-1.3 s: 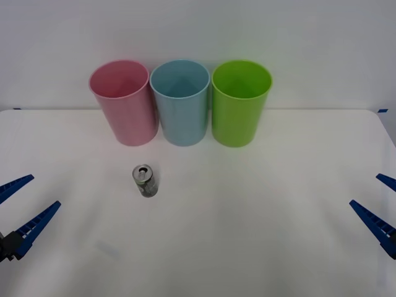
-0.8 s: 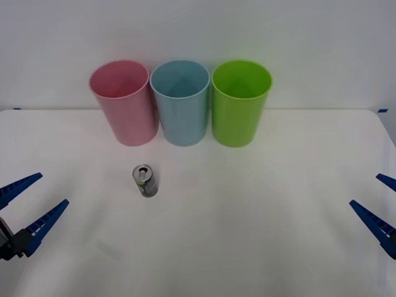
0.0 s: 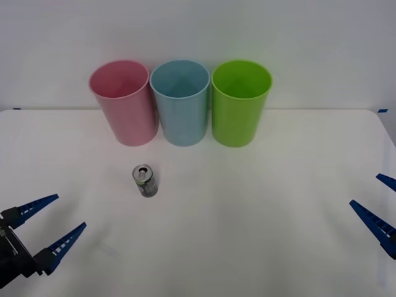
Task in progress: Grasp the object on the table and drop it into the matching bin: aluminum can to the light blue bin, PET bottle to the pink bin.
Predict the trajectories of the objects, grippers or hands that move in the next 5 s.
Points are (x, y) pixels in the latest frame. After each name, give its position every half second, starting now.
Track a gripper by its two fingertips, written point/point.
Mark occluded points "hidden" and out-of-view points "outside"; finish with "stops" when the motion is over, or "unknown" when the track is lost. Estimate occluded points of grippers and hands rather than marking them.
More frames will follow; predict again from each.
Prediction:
aluminum can: (145, 181) (145, 181) (145, 181) (145, 181) (145, 181) (145, 181) (145, 181) (146, 180) (146, 180) (145, 179) (134, 180)
robot's left gripper: (82, 224)/(57, 198) (90, 227)/(64, 205) (119, 217)/(93, 196) (135, 209)/(108, 190) (145, 201)/(120, 182) (158, 193)/(133, 174) (165, 187)/(141, 168) (168, 185)/(144, 166) (165, 182)/(146, 168) (155, 175)/(153, 174) (144, 176)/(142, 175)

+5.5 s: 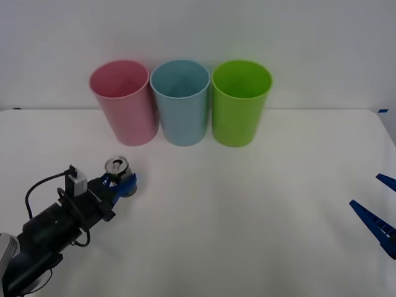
aluminum can: (121, 176) (111, 152) (105, 119) (101, 77) (121, 56) (141, 39) (158, 32) (167, 30) hidden hidden hidden
robot's left gripper: (134, 172)/(131, 170) (125, 149)/(123, 148) (118, 113)/(115, 112) (112, 69)/(109, 68) (130, 47)/(127, 47) (150, 34)/(148, 33) (170, 25)/(167, 25) (177, 26)/(174, 25) (188, 29)/(169, 24) (197, 32)/(161, 21) (194, 36)/(159, 27)

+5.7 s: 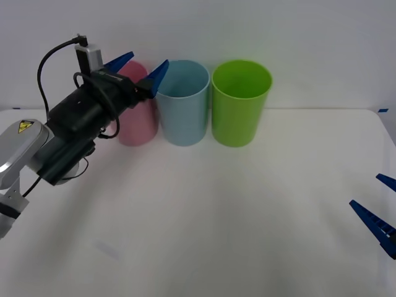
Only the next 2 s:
robot's left gripper: (165, 63)/(133, 55) (130, 93)/(102, 82) (93, 131)/(68, 114) (60, 169)/(36, 144) (29, 196)/(5, 166)

